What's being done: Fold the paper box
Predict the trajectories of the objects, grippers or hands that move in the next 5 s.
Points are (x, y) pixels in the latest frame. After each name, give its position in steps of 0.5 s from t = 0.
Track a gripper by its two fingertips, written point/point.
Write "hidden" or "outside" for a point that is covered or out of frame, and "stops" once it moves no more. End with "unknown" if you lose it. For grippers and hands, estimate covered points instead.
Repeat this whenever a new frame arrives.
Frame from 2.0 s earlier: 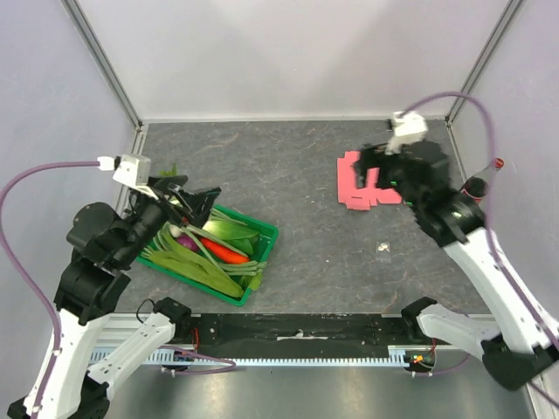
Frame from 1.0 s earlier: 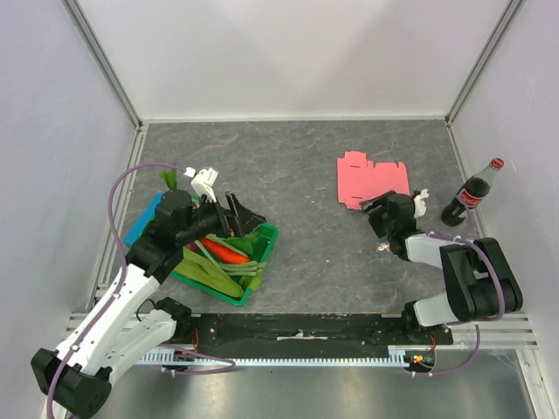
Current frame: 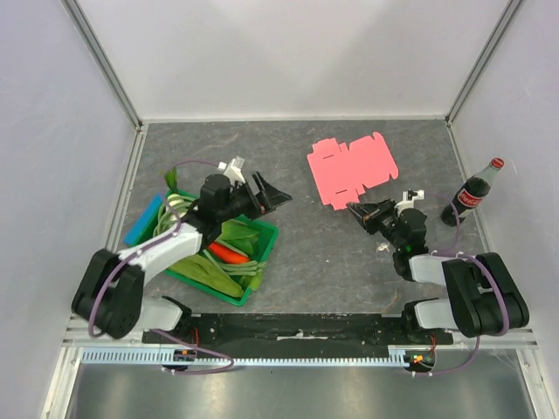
pink paper box: (351, 169) (335, 173) (320, 184) (304, 198) (304, 198) (306, 192) (313, 188) (309, 172) (308, 168) (300, 177) (304, 199)
robot's left gripper: (276, 206)/(290, 198) (306, 194)/(313, 185) (295, 188)/(295, 188) (274, 206)/(288, 206) (266, 211)/(282, 208) (260, 209)/(276, 203) (272, 198)/(284, 188) (281, 194)/(289, 184) (289, 179)/(289, 179) (273, 182)/(273, 182) (277, 203)/(277, 203)
robot's right gripper: (348, 204)/(348, 204) (338, 208)/(338, 208) (324, 206)/(342, 207) (318, 206)/(338, 208) (306, 222)/(314, 233) (301, 222)/(301, 222) (308, 216)/(308, 216) (308, 202)/(308, 202) (303, 204)/(301, 212) (314, 216)/(333, 209) (303, 170)/(311, 145)

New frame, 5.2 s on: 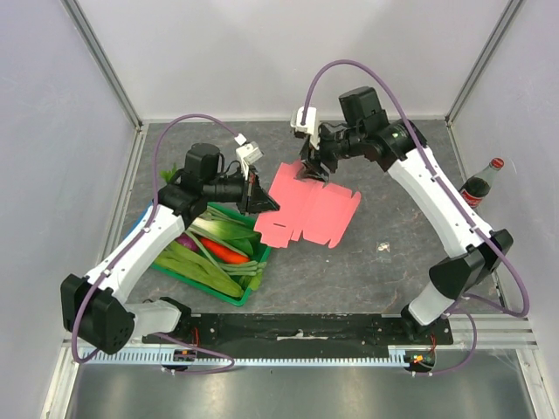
pink paper box: (307, 208) (314, 211) (324, 209) (322, 204) (313, 218) (303, 238) (302, 241) (301, 246) (301, 246) (299, 248) (297, 249)
robot's left gripper: (279, 207)/(279, 207) (249, 195)/(262, 202) (260, 192)/(269, 191) (279, 182)/(283, 180) (289, 176)/(289, 176) (291, 202)/(291, 202) (288, 195)/(289, 199) (302, 183)/(302, 183) (302, 193)/(302, 193) (306, 199)/(305, 200) (308, 201)/(308, 201)
robot's right gripper: (297, 175)/(300, 155) (303, 187)/(303, 187) (369, 181)/(369, 181) (357, 190)/(357, 190) (339, 192)/(352, 194) (320, 207)/(327, 200) (312, 211)/(312, 211) (310, 215)/(310, 215) (308, 215)/(308, 215) (305, 216)/(305, 216) (303, 215)/(303, 215)

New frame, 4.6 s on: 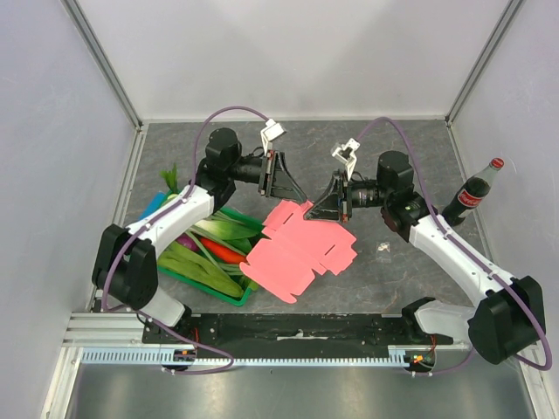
pink paper box: (299, 249) (296, 250) (298, 239) (298, 239) (299, 237) (303, 234) (317, 243) (335, 260) (330, 262) (330, 254) (328, 255)
robot's left gripper: (307, 199)/(307, 200) (308, 201)/(308, 201) (260, 178)/(263, 179) (269, 205)/(269, 206) (276, 216)/(275, 217) (280, 222)/(280, 222) (265, 208)/(272, 211) (290, 212)/(299, 216) (286, 210)/(295, 211) (307, 217)/(316, 222) (312, 216)/(316, 220)
robot's right gripper: (304, 215)/(304, 215) (303, 215)/(303, 215) (308, 206)/(308, 206) (309, 202)/(309, 202) (309, 201)/(309, 201) (308, 198)/(308, 198) (316, 203)/(316, 203) (326, 228)/(326, 228) (328, 232)/(328, 232) (326, 223)/(326, 223) (324, 225)/(324, 225)

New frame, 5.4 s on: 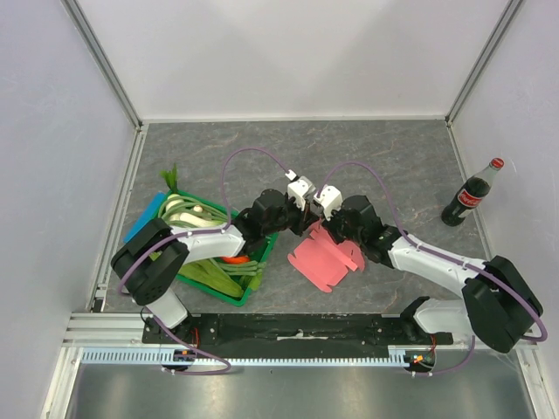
pink paper box: (327, 256) (329, 234) (326, 227) (325, 223) (326, 220) (329, 217) (332, 212) (333, 216) (333, 217) (336, 213) (339, 208)
robot's left gripper: (318, 216)/(318, 216) (306, 203)/(306, 203) (302, 197)/(302, 197) (305, 198)/(305, 198) (305, 198)/(305, 198) (294, 205)/(307, 209) (289, 201)/(301, 205) (296, 201)/(307, 208) (305, 202)/(313, 208) (310, 203)/(310, 203) (310, 202)/(310, 202)
robot's right gripper: (323, 225)/(324, 225) (334, 206)/(360, 208) (325, 193)/(331, 206) (320, 191)/(322, 199) (321, 197)/(322, 199) (329, 208)/(329, 208) (329, 202)/(329, 202) (330, 202)/(330, 202) (330, 202)/(330, 202) (327, 197)/(327, 197) (325, 192)/(325, 192)

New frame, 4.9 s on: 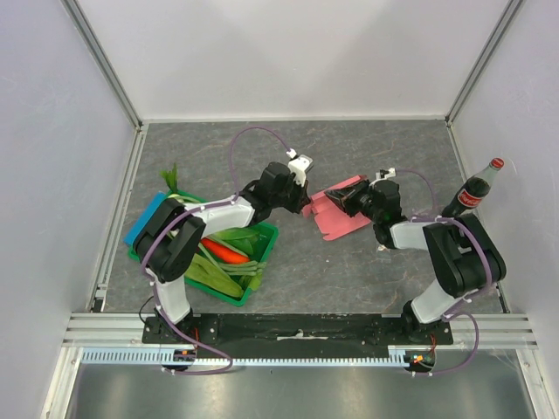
robot's left gripper: (310, 202)/(310, 202) (308, 203)/(311, 204) (288, 197)/(292, 198) (307, 209)/(310, 210) (309, 202)/(315, 206) (310, 203)/(315, 207) (309, 204)/(316, 210) (312, 203)/(320, 209) (315, 200)/(323, 205) (315, 200)/(324, 204) (312, 194)/(319, 196)

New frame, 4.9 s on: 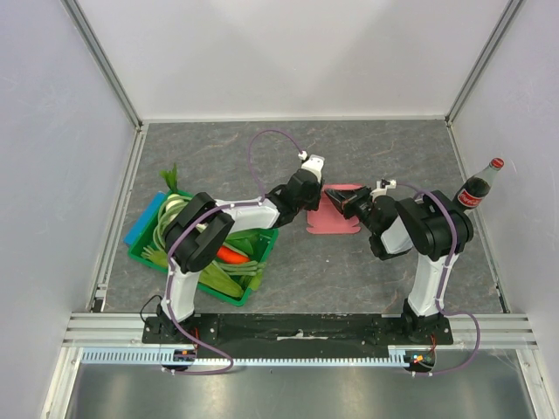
pink paper box: (335, 209) (334, 210) (334, 209) (332, 209) (322, 217) stops
robot's left gripper: (312, 194)/(319, 197) (311, 194)/(315, 195) (308, 190)/(308, 190) (307, 191)/(307, 191) (308, 194)/(308, 194) (302, 196)/(309, 198) (281, 190)/(297, 192) (293, 192)/(307, 192) (295, 194)/(305, 194) (283, 200)/(297, 200) (284, 200)/(301, 203)
robot's right gripper: (325, 192)/(325, 192) (324, 193)/(324, 193) (322, 191)/(322, 191) (318, 200)/(318, 200) (331, 197)/(337, 209) (325, 196)/(329, 209) (322, 202)/(333, 211) (351, 197)/(369, 198) (349, 197)/(364, 197) (337, 195)/(351, 196) (338, 194)/(352, 195)

